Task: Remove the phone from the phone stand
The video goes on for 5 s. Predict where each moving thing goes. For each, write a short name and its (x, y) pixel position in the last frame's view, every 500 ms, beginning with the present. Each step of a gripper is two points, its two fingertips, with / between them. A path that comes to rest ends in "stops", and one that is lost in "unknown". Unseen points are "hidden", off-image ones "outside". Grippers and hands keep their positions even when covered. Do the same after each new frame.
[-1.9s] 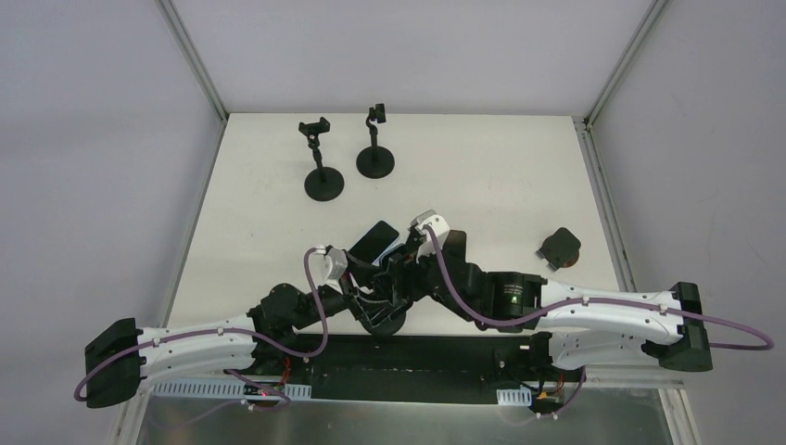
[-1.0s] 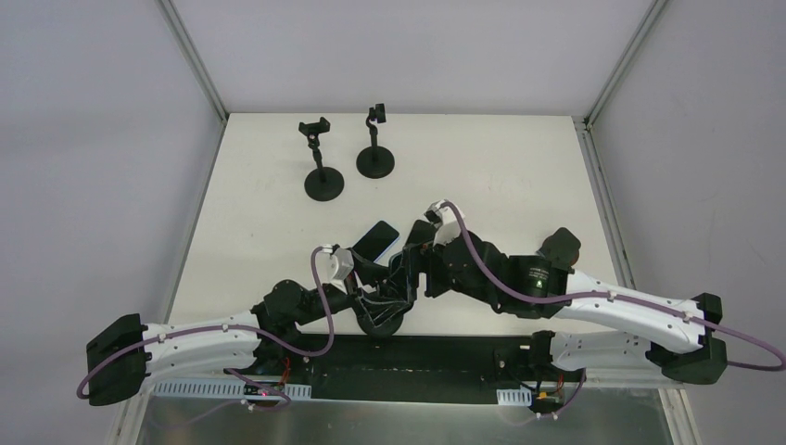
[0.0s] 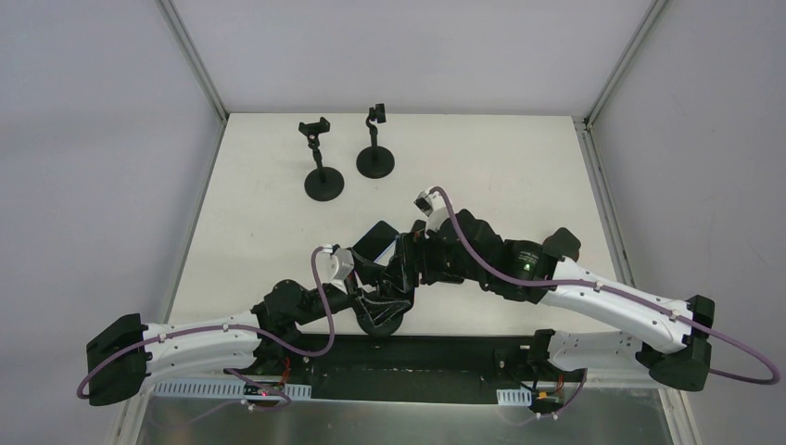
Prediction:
robot's left gripper: (399, 270)/(409, 297) (399, 271)/(409, 297) (398, 266)/(411, 295) (403, 267)/(413, 289) (405, 269)/(414, 293) (412, 273)/(418, 300) (412, 279)/(416, 306) (412, 283)/(415, 311) (412, 287)/(413, 316) stops
robot's right gripper: (383, 273)/(411, 259) (383, 272)/(406, 260) (381, 272)/(404, 260) (381, 275)/(403, 261) (383, 274)/(403, 258) (385, 267)/(402, 247) (395, 276)/(408, 253) (398, 285)/(408, 260) (401, 290)/(409, 266) (395, 287)/(415, 261) (376, 278)/(405, 253)

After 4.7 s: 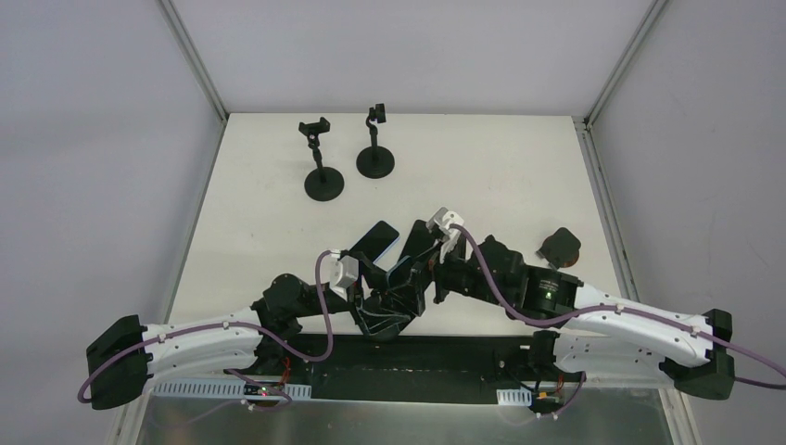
robot's right gripper: (388, 289)/(411, 262) (373, 272)/(406, 251) (374, 278)/(409, 261) (379, 275)/(407, 262) (381, 262)/(406, 249) (382, 260)/(403, 244) (390, 271)/(407, 252) (388, 263)/(410, 250) (392, 259)/(408, 253) (395, 260)/(410, 254) (398, 268)/(413, 260)

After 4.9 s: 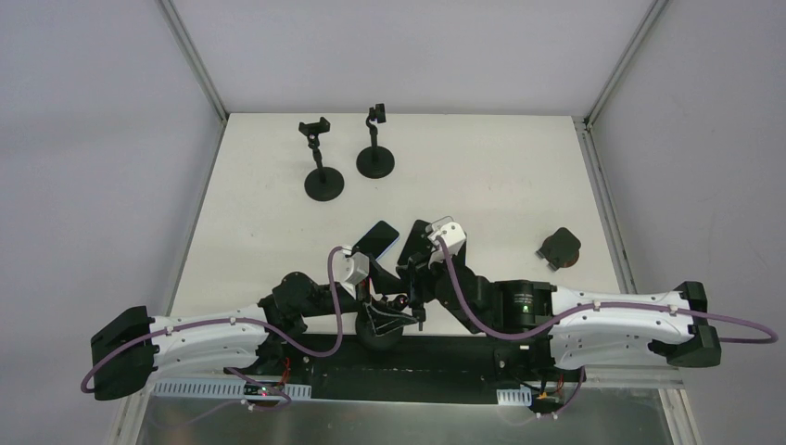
teal-backed phone: (416, 289) (418, 288) (419, 287) (420, 290) (419, 299) (418, 308) (418, 309) (418, 305) stops
black round-base phone stand: (388, 315) (387, 314) (385, 314) (385, 317) (386, 324) (388, 332) (387, 332) stops
robot's left gripper: (414, 288)/(416, 314) (414, 288)/(416, 313) (413, 288)/(416, 313) (412, 288)/(414, 313) (409, 297)/(409, 323) (407, 310)/(403, 338) (407, 313)/(402, 340) (408, 313)/(403, 337) (411, 313)/(407, 335) stops
robot's right gripper: (398, 268)/(412, 260) (400, 266)/(414, 259) (404, 261)/(418, 255) (418, 238)/(418, 238) (411, 301)/(430, 268) (406, 327)/(415, 286) (396, 328)/(401, 298) (396, 315)/(405, 286) (398, 310)/(408, 281) stops

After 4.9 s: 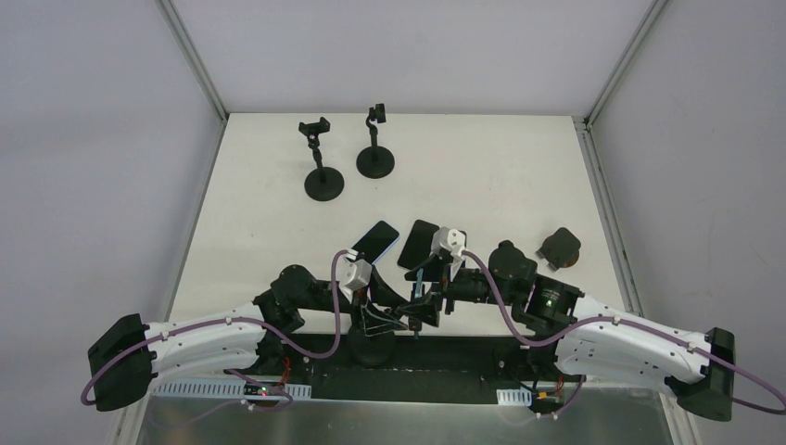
teal-backed phone: (419, 299) (420, 307) (421, 316) (422, 315) (423, 313) (423, 313) (418, 305) (411, 282) (397, 263) stops
black round-base phone stand: (382, 328) (379, 336) (376, 343) (378, 343) (382, 343) (386, 343) (389, 336) (377, 315) (367, 297) stops
robot's left gripper: (410, 313)/(407, 330) (408, 325)/(405, 337) (407, 330)/(404, 340) (409, 325)/(404, 344) (415, 324)/(406, 350) (417, 324)/(408, 350) (415, 318)/(414, 326) (408, 295)/(408, 305) (390, 273)/(393, 282) stops
robot's right gripper: (397, 304)/(405, 276) (407, 319)/(409, 291) (410, 325)/(411, 296) (407, 323)/(410, 296) (406, 323)/(411, 294) (402, 326)/(405, 295) (399, 322)/(404, 291) (396, 303)/(408, 265) (413, 258)/(444, 241) (412, 261)/(437, 260) (399, 268)/(419, 265)

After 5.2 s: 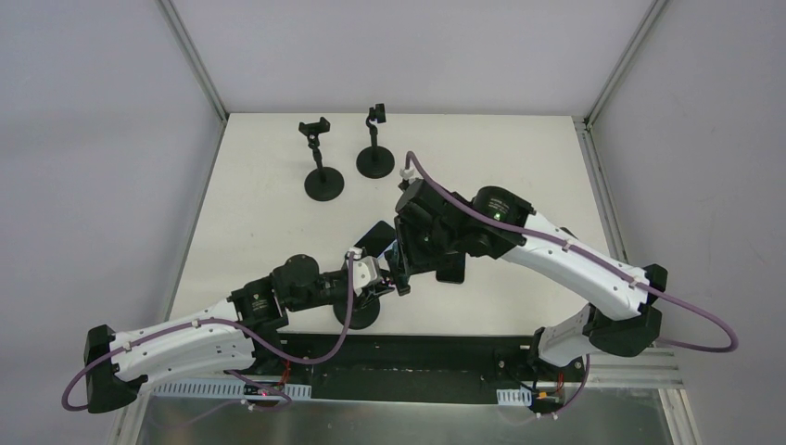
teal-backed phone: (397, 263) (392, 265) (395, 269) (400, 274) (407, 280) (414, 285) (421, 288) (431, 279) (457, 235) (479, 248) (498, 258)
black round-base phone stand: (367, 297) (357, 297) (355, 297) (358, 299) (359, 302) (361, 305) (368, 308) (378, 306) (357, 279) (339, 269) (324, 262)
robot's left gripper: (391, 275)/(394, 284) (390, 276)/(393, 285) (392, 286)/(394, 296) (397, 288)/(399, 297) (405, 298)/(406, 308) (409, 306)/(409, 316) (411, 307)/(411, 317) (400, 292)/(401, 302) (363, 247)/(369, 254) (331, 229)/(339, 235) (326, 234)/(334, 240)
robot's right gripper: (402, 270)/(416, 267) (404, 274)/(405, 273) (407, 280)/(409, 279) (412, 281)/(413, 280) (419, 291)/(420, 290) (422, 291)/(423, 289) (429, 289)/(430, 287) (443, 287)/(444, 285) (463, 235)/(465, 235) (493, 247)/(494, 247) (500, 258)/(505, 257)

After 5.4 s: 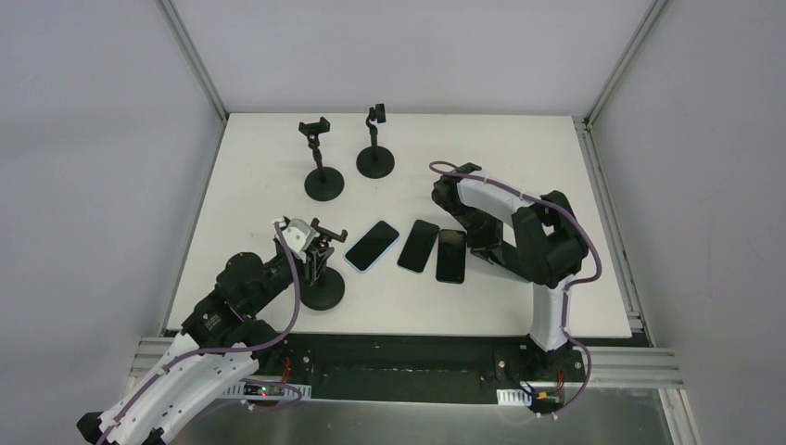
black round-base phone stand: (323, 266) (322, 269) (322, 269) (311, 242) (291, 210) (281, 202) (279, 210) stops
robot's left gripper: (325, 239)/(332, 244) (324, 242)/(331, 247) (325, 241)/(332, 247) (316, 208)/(324, 212) (275, 175)/(283, 175) (257, 165)/(275, 163) (245, 168)/(281, 164) (225, 198)/(262, 182) (255, 243)/(290, 233) (277, 256)/(313, 256) (271, 255)/(307, 254)
robot's right gripper: (496, 261)/(505, 260) (490, 263)/(501, 262) (474, 260)/(493, 260) (455, 253)/(488, 261) (451, 256)/(485, 265) (464, 256)/(497, 267) (463, 258)/(496, 269) (453, 247)/(490, 257) (486, 224)/(515, 247) (521, 236)/(544, 258) (540, 247)/(565, 267)

